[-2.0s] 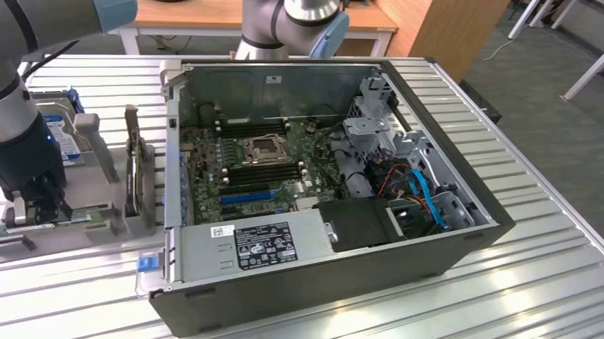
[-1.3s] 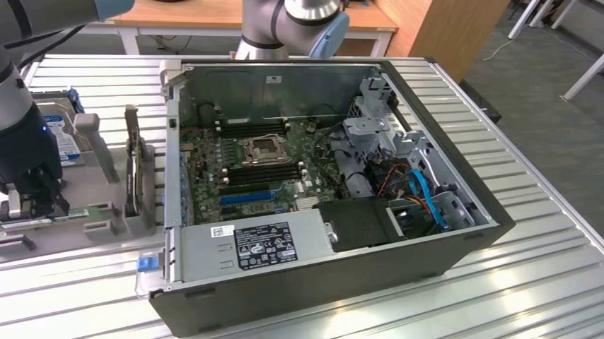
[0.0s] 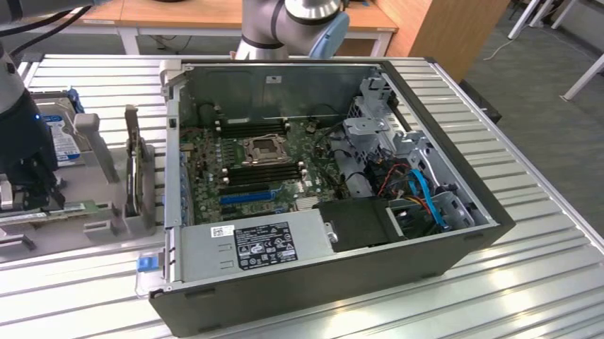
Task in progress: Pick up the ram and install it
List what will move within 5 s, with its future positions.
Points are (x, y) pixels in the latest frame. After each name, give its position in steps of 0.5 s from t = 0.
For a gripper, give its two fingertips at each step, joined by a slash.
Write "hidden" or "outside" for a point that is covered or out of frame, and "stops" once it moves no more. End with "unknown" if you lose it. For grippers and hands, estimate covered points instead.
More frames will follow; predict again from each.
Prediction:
green RAM stick: (43, 217) (42, 214) (39, 211) (37, 209) (35, 207) (33, 204) (32, 201) (30, 199) (28, 197) (26, 194) (24, 191)
black robot gripper: (50, 211)/(52, 206) (48, 209)/(50, 204) (47, 206)/(49, 201) (45, 203)/(47, 199) (43, 201)/(45, 196) (41, 199)/(43, 194) (39, 196)/(41, 192) (38, 194)/(39, 189) (36, 191)/(38, 187) (34, 189)/(36, 184) (31, 186)/(34, 181)

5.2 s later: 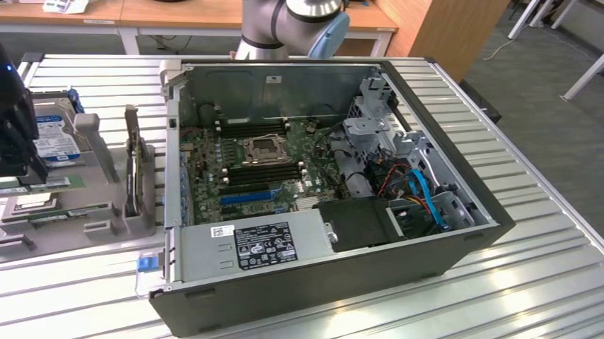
green RAM stick: (23, 190) (20, 186) (17, 183) (15, 180) (12, 177) (9, 174) (6, 171) (4, 167) (2, 162) (0, 156) (0, 154)
black robot gripper: (30, 185)/(33, 180) (28, 181)/(31, 176) (25, 178)/(28, 173) (23, 174)/(26, 169) (21, 171)/(23, 166) (18, 168)/(21, 163) (16, 165)/(18, 160) (13, 161)/(16, 156) (10, 155)/(13, 151) (7, 150)/(10, 145) (6, 148)/(9, 143)

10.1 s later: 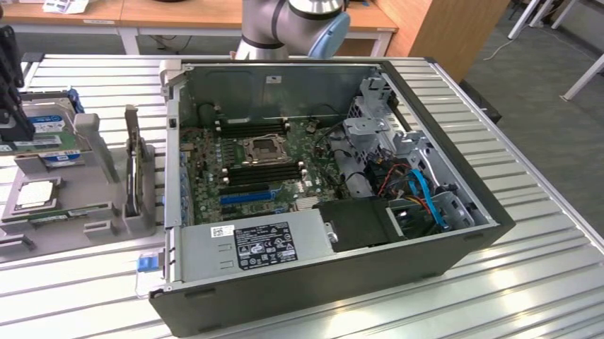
green RAM stick: (1, 147) (4, 147) (9, 147) (14, 146) (20, 146) (26, 145) (32, 145) (40, 145) (48, 144) (58, 143) (67, 143)
black robot gripper: (18, 141)/(21, 137) (23, 141)/(25, 136) (28, 140)/(31, 136) (35, 140)/(38, 136) (41, 140)/(44, 135) (48, 139)/(51, 134) (54, 139)/(57, 134) (62, 138)/(64, 133) (70, 138)/(73, 133) (79, 137)/(82, 132) (89, 137)/(91, 132)

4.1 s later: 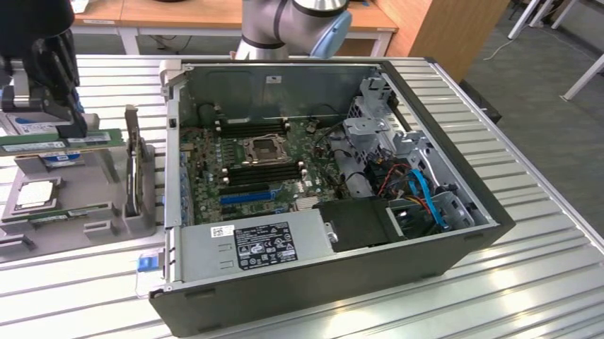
green RAM stick: (50, 144) (59, 143) (69, 143) (79, 142) (89, 140) (99, 140) (109, 138) (120, 138) (130, 137) (140, 137) (150, 136)
black robot gripper: (72, 137)/(75, 133) (81, 137)/(84, 132) (91, 137)/(93, 132) (100, 136)/(102, 131) (110, 136)/(112, 131) (120, 135)/(122, 130) (131, 134)/(133, 129) (141, 133)/(143, 128) (152, 132)/(153, 128) (162, 132)/(163, 127) (172, 131)/(173, 127)

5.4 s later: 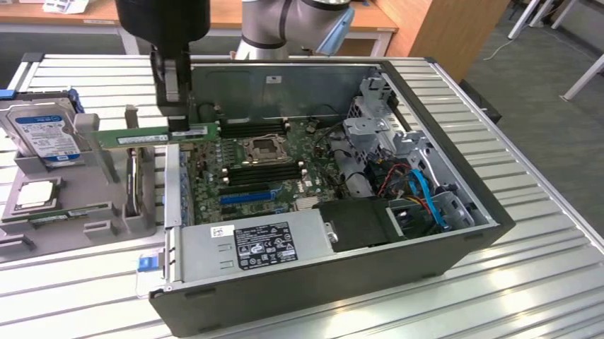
green RAM stick: (158, 136) (168, 135) (177, 134) (186, 134) (196, 133) (206, 133) (214, 131) (223, 131) (230, 130) (238, 130) (243, 130)
black robot gripper: (178, 131)/(179, 126) (189, 130)/(189, 126) (199, 130)/(199, 125) (208, 129)/(208, 124) (218, 129)/(217, 124) (227, 128)/(227, 123) (236, 128)/(236, 123) (245, 127)/(244, 122) (253, 127)/(252, 122) (261, 126)/(260, 121) (267, 126)/(265, 121)

